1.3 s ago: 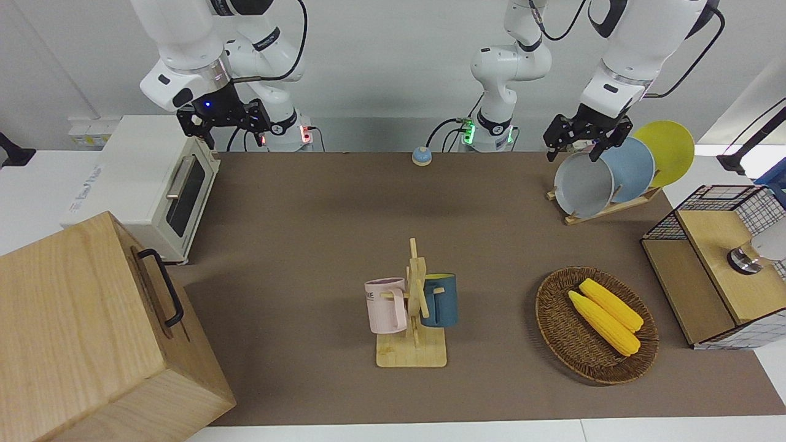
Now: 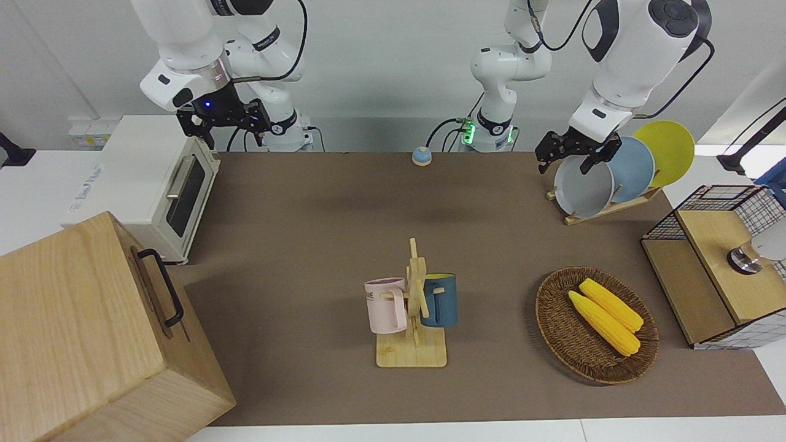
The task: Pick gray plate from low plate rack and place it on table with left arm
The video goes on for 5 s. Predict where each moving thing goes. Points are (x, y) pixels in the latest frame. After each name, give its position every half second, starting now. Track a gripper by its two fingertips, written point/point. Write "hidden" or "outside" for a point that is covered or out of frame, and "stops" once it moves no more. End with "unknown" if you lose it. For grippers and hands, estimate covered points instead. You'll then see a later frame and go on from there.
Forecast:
gray plate: (585, 185) (585, 185) (585, 185) (585, 185) (585, 185) (585, 185) (585, 185) (584, 185) (583, 185) (586, 180) (594, 168)
robot's left gripper: (544, 172)/(582, 172) (545, 166)/(584, 166) (543, 154)/(580, 154) (542, 151)/(577, 150) (572, 154)/(605, 149) (591, 156)/(624, 149) (592, 168)/(623, 160) (590, 172)/(616, 165) (601, 171)/(605, 170) (601, 171)/(605, 170) (614, 150)/(619, 149)

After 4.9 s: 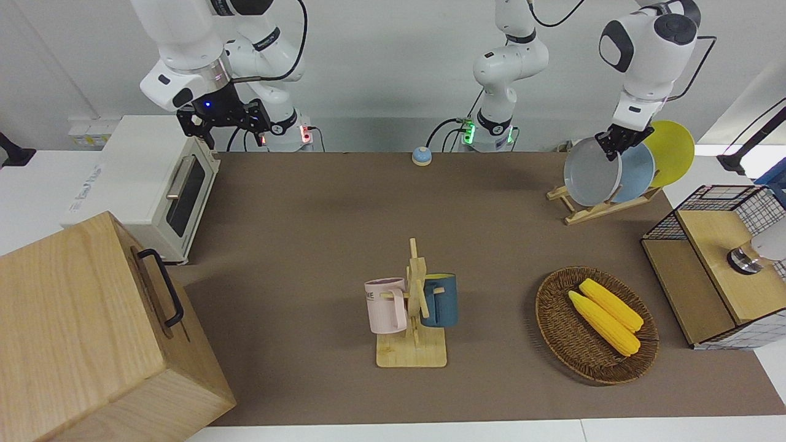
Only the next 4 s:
gray plate: (593, 172) (595, 160) (559, 168) (502, 173) (485, 182) (484, 191) (483, 197) (483, 200) (483, 204)
robot's left gripper: (611, 157)/(616, 156) (614, 145)/(619, 144) (581, 157)/(585, 157) (521, 169)/(525, 170) (506, 181)/(510, 183) (505, 193)/(509, 195) (503, 195)/(509, 198) (504, 191)/(527, 201) (517, 193)/(545, 201)

